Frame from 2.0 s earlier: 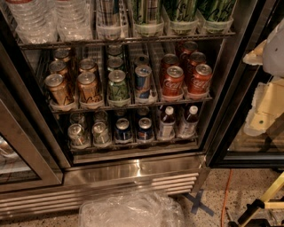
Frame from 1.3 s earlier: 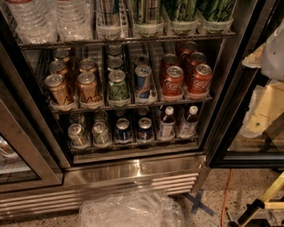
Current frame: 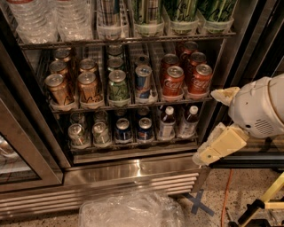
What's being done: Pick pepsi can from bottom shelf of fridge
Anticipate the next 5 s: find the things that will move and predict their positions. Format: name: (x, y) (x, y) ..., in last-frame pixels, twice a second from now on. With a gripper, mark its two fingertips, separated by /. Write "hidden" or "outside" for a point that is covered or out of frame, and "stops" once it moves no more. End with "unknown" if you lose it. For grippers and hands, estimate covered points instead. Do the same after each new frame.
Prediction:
robot gripper: (211, 93)/(195, 161) (208, 100)/(190, 165) (193, 118)/(171, 178) (186, 123)/(161, 177) (186, 120)/(159, 174) (177, 129)/(144, 179) (164, 139)/(130, 184) (157, 143)/(121, 182) (154, 144)/(117, 182) (147, 143)/(110, 181) (139, 143)/(102, 177)

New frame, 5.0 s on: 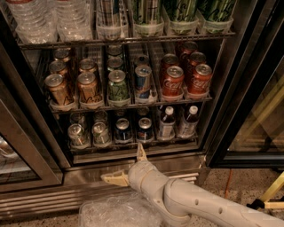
robot gripper: (139, 143)/(102, 177) (138, 142)/(100, 172) (139, 140)/(99, 165) (138, 139)/(99, 164) (137, 138)/(98, 162) (132, 136)/(100, 155) (131, 135)/(101, 152) (131, 133)/(106, 147) (130, 131)/(111, 142) (130, 128)/(109, 139) (131, 126)/(109, 136)

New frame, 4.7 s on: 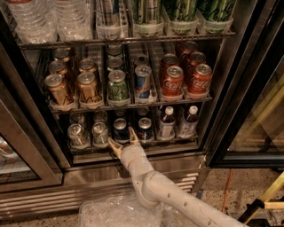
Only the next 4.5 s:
blue Pepsi can: (122, 130) (122, 130) (122, 130) (123, 129) (124, 129) (124, 129) (124, 128) (124, 127) (125, 129) (128, 134)
blue Pepsi can: (122, 119) (122, 119) (122, 119) (122, 119) (122, 119) (122, 119) (122, 119) (122, 121) (122, 125) (123, 128)
robot gripper: (130, 127)/(109, 138) (131, 126)/(109, 135) (132, 125)/(110, 133) (132, 124)/(112, 131) (133, 124)/(114, 129) (133, 123)/(114, 128) (133, 122)/(114, 128) (133, 120)/(113, 127) (134, 122)/(115, 130) (137, 126)/(118, 136)

